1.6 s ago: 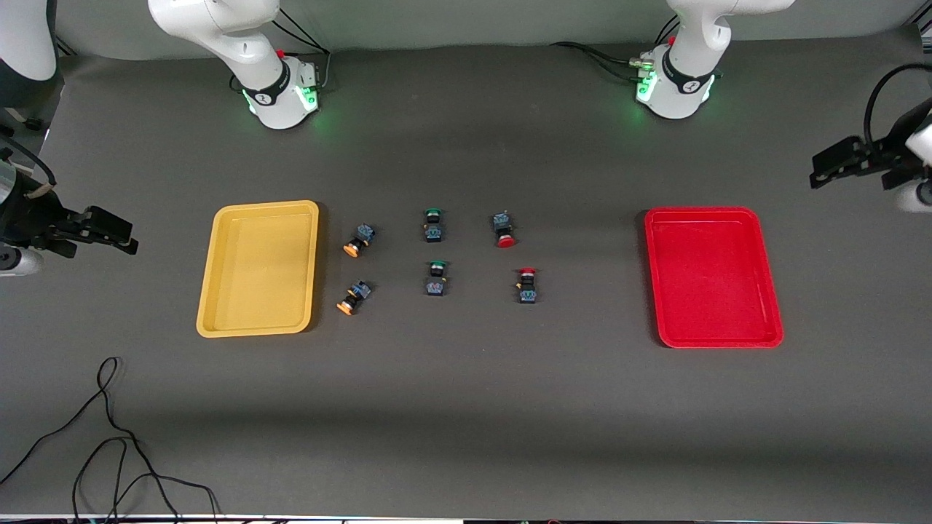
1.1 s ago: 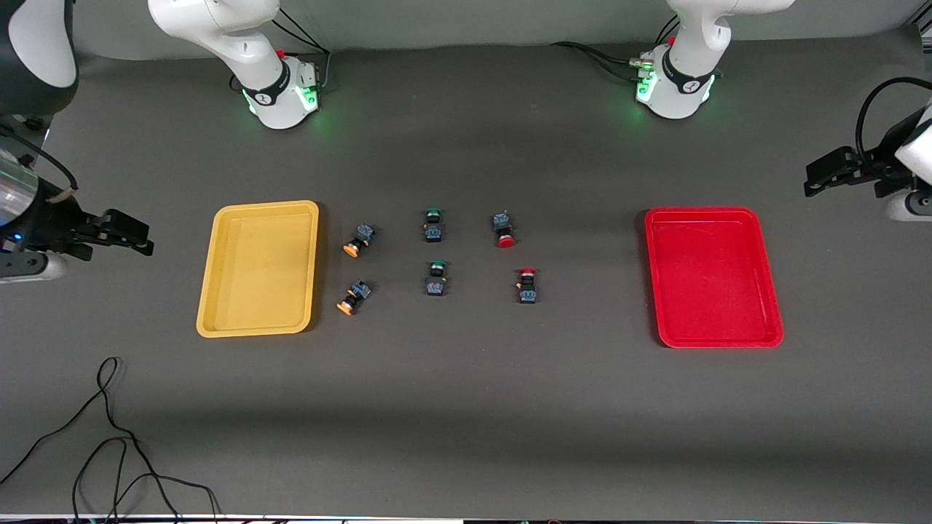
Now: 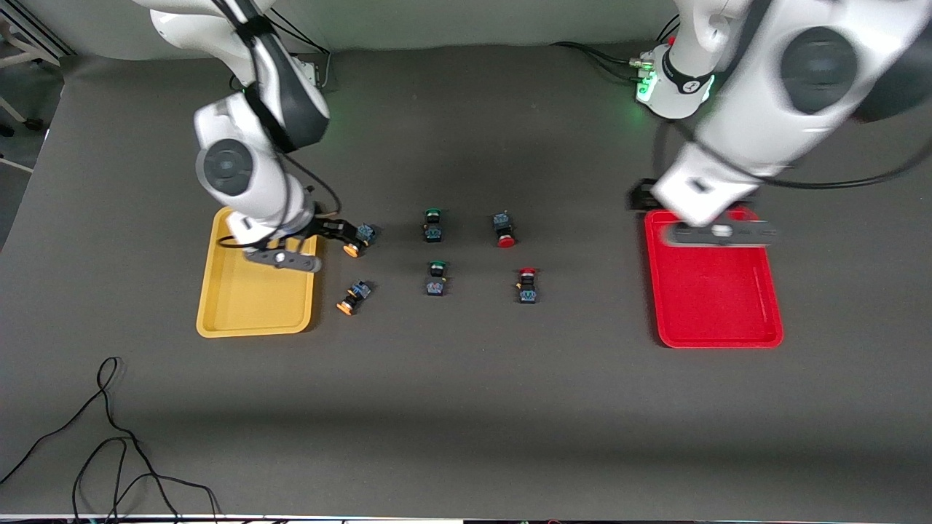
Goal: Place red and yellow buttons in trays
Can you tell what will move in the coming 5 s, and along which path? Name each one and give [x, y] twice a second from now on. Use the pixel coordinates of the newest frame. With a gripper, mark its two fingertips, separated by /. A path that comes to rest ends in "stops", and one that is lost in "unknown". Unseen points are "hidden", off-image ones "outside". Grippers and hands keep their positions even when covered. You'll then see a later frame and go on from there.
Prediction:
yellow push button: [358, 240] [358, 240] [358, 240] [358, 240] [358, 240] [353, 241] [347, 243] [294, 239] [248, 237] [253, 246] [258, 249]
red push button: [502, 229] [502, 229] [502, 229] hidden hidden hidden hidden [542, 243] [672, 242] [712, 272] [692, 288]
robot's left gripper: [639, 214]/[696, 214] [521, 192]/[572, 193] [474, 186]/[522, 188] [482, 216]/[522, 218] [487, 232]/[523, 234] [493, 238]/[516, 238] [492, 239]/[507, 238] [532, 241]/[550, 239] [666, 260]/[685, 258] [710, 287]/[727, 286] [691, 297]/[720, 297]
robot's right gripper: [306, 233]/[347, 240] [329, 226]/[365, 236] [333, 236]/[367, 246] [334, 236]/[366, 246] [337, 237]/[367, 248] [347, 239]/[367, 246] [347, 240]/[361, 245] [286, 240]/[300, 246] [242, 239]/[256, 245] [247, 247]/[260, 252] [246, 245]/[266, 254]

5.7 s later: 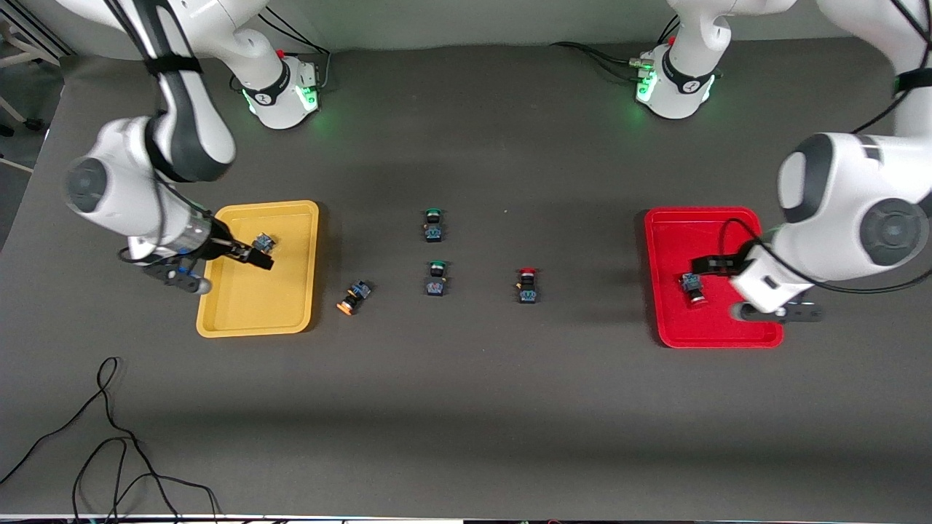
yellow push button: [354, 297] [354, 297] [354, 297] [354, 297] [354, 299] [350, 304] [271, 291] [235, 284] [258, 287] [262, 289] [264, 291]
red push button: [526, 285] hidden hidden hidden hidden hidden [748, 282] [734, 288] stops
robot's left gripper: [698, 271]/[745, 271] [555, 270]/[600, 265] [508, 284]/[546, 279] [515, 289]/[545, 285] [518, 294]/[533, 291] [568, 295]/[586, 290] [722, 282]/[741, 278] [726, 288]/[743, 287] [728, 285]/[764, 284] [793, 258]/[848, 256] [817, 217]/[879, 216]
robot's right gripper: [235, 252]/[269, 265] [227, 264]/[267, 279] [299, 282]/[337, 298] [335, 291]/[368, 307] [345, 290]/[370, 303] [348, 297]/[359, 303] [269, 289]/[281, 295] [230, 280]/[241, 285] [254, 284]/[265, 289] [255, 285]/[266, 290] [250, 283]/[273, 295]

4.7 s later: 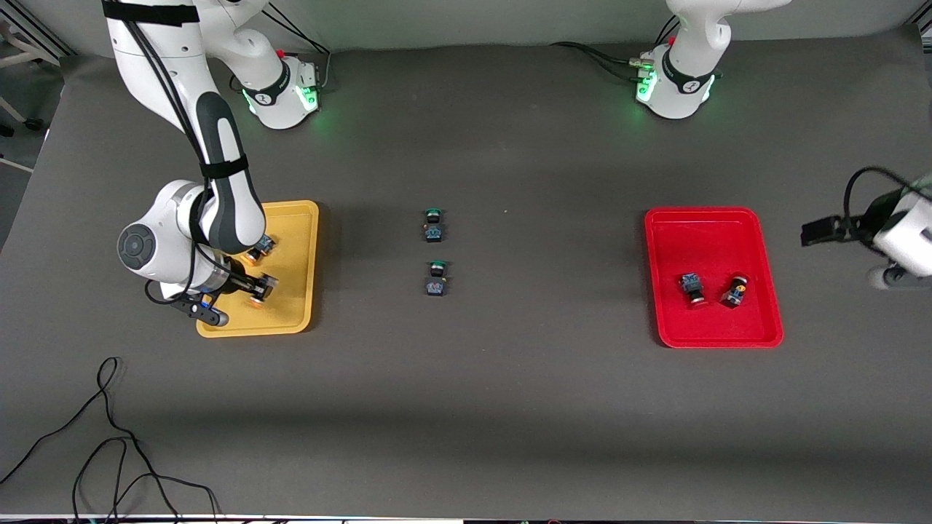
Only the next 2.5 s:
robot's left gripper: [806, 241]/[863, 240] [813, 213]/[874, 213] [774, 213]/[835, 213] stops
robot's right gripper: [255, 285]/[268, 291] [244, 286]/[274, 301] [185, 287]/[221, 298] [121, 257]/[166, 263] [99, 226]/[149, 227] [113, 220]/[164, 219]

